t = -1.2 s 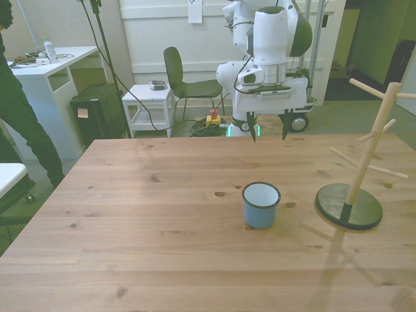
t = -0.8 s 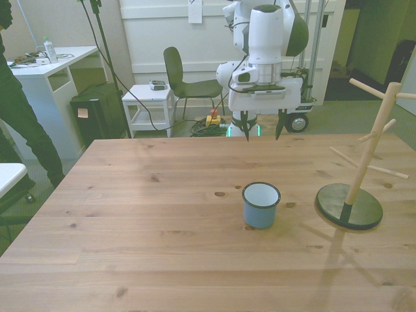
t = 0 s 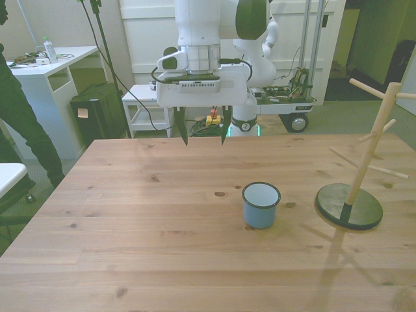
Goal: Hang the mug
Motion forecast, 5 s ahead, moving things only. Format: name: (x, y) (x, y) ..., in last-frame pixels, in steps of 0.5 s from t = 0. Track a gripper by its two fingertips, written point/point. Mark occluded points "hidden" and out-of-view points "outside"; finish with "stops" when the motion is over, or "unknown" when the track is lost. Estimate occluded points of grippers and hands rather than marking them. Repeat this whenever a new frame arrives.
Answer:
blue enamel mug: (261, 205) (261, 205) (261, 205) (261, 205) (261, 205) (261, 205) (261, 205) (261, 202) (261, 180) (271, 116) (299, 113)
gripper: (189, 141)/(221, 141) (196, 158)/(230, 157) (208, 181)/(241, 178) (226, 199)/(258, 194) (231, 208)/(262, 203) (229, 208)/(257, 204) (236, 206)/(249, 204) (242, 204)/(245, 203) (243, 175)/(243, 175) (247, 111)/(247, 111) (279, 110)/(279, 110)

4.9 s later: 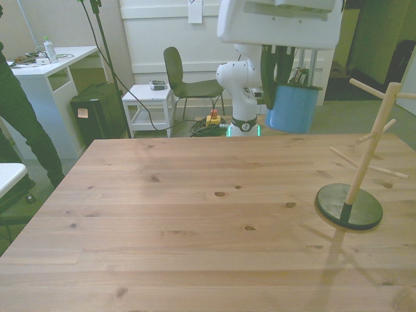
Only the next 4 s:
blue enamel mug: (293, 108) (319, 125) (335, 128) (348, 133) (350, 131) (363, 140) (380, 147) (376, 154) (367, 160)
gripper: (270, 104)/(270, 104) (301, 120)/(301, 120) (315, 123)/(315, 123) (330, 130)/(330, 130) (331, 126)/(331, 126) (349, 137)/(349, 137) (366, 143)/(366, 143) (384, 145)/(384, 145) (389, 148)/(389, 148)

